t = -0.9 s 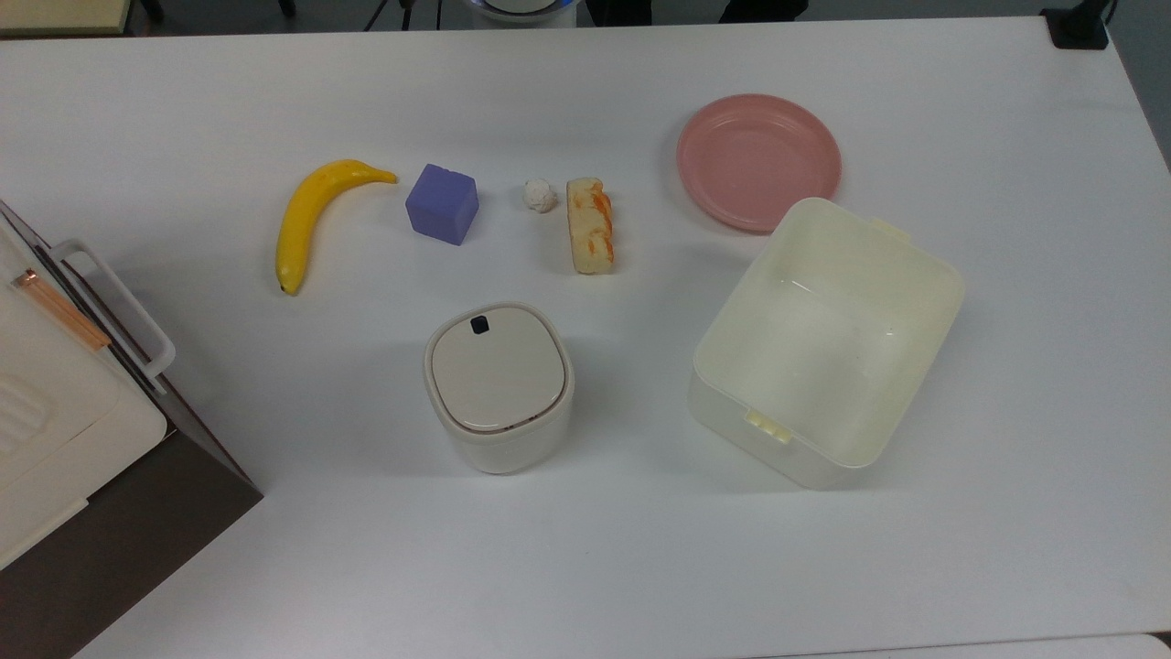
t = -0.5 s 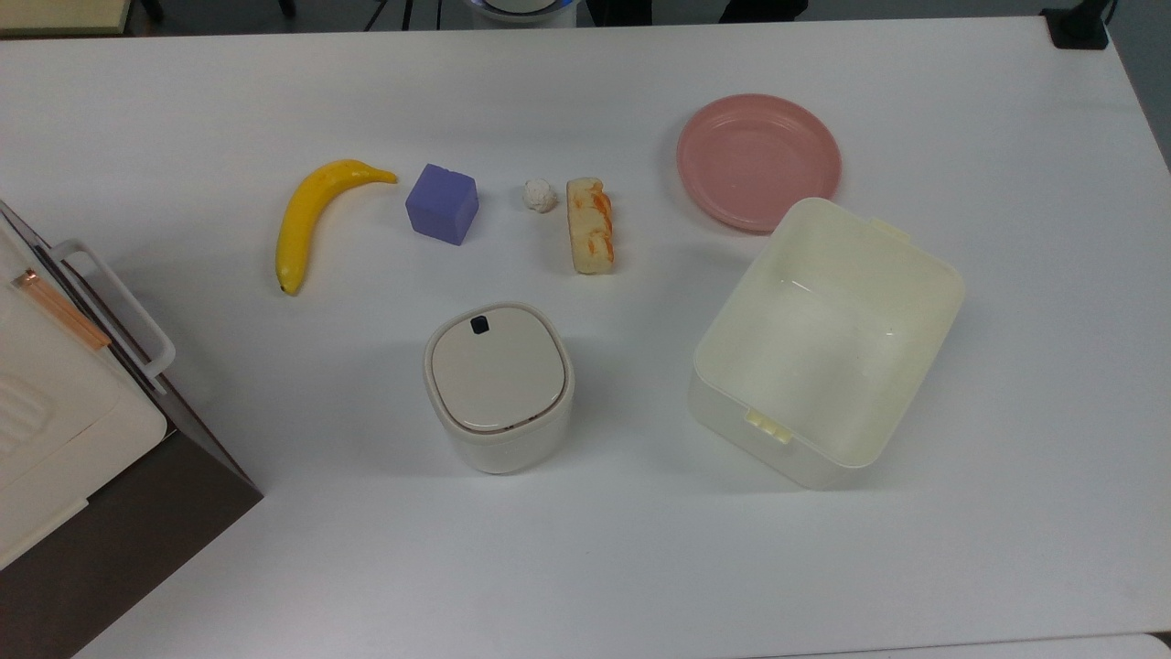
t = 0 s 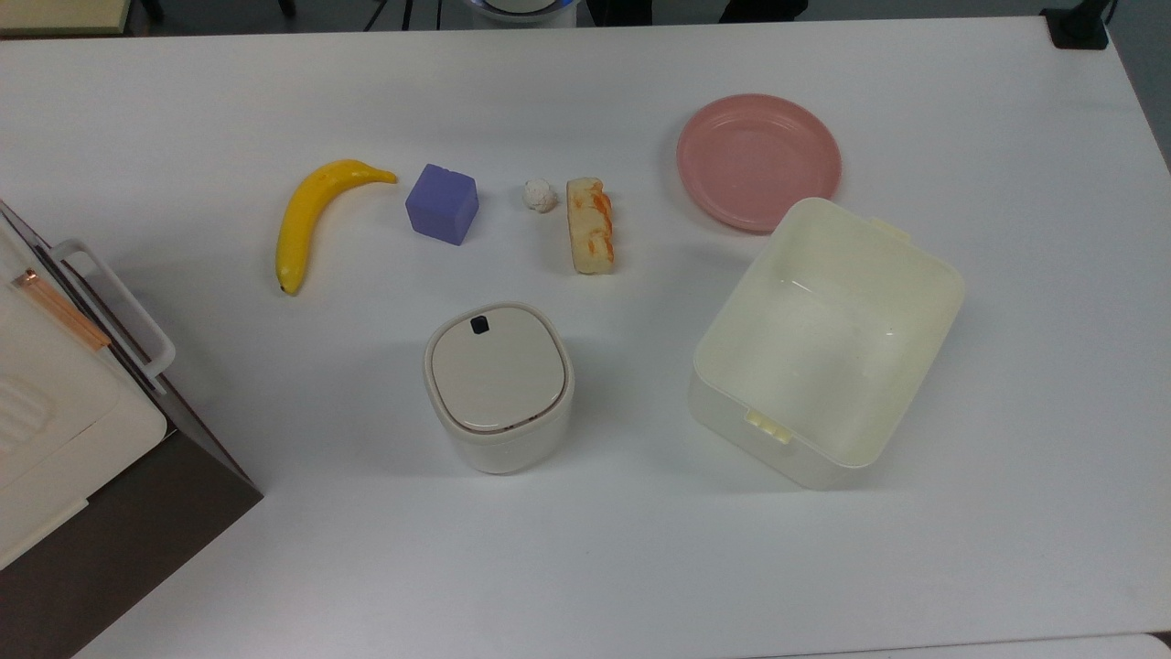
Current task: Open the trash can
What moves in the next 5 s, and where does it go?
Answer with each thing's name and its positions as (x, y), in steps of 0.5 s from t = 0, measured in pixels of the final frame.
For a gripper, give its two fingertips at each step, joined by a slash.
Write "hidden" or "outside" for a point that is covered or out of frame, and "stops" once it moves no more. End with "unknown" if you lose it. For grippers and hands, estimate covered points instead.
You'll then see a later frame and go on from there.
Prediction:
black robot gripper: outside outside outside outside outside outside outside (395, 137)/(404, 141) (404, 198)/(413, 201) (440, 287)/(448, 291) (460, 318)/(468, 321)

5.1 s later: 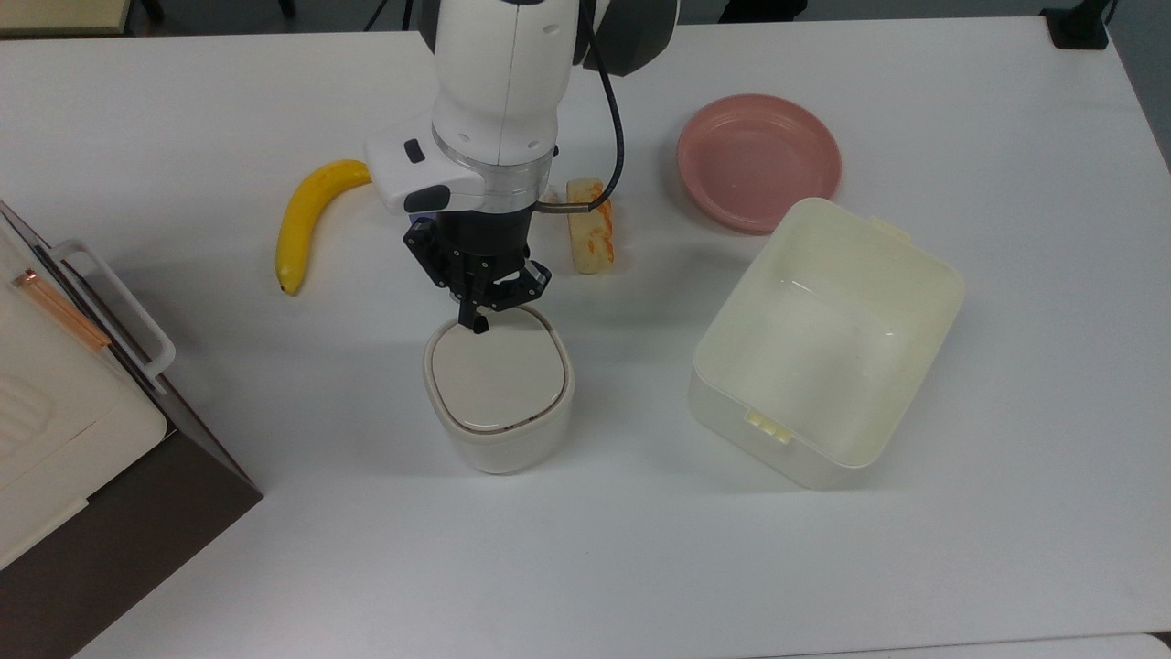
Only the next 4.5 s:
black robot gripper: (463, 322)/(470, 326) (460, 333)/(469, 337) (466, 337)/(475, 341) (470, 336)/(479, 340) (466, 324)/(475, 327) (459, 223)/(468, 227) outside outside outside outside

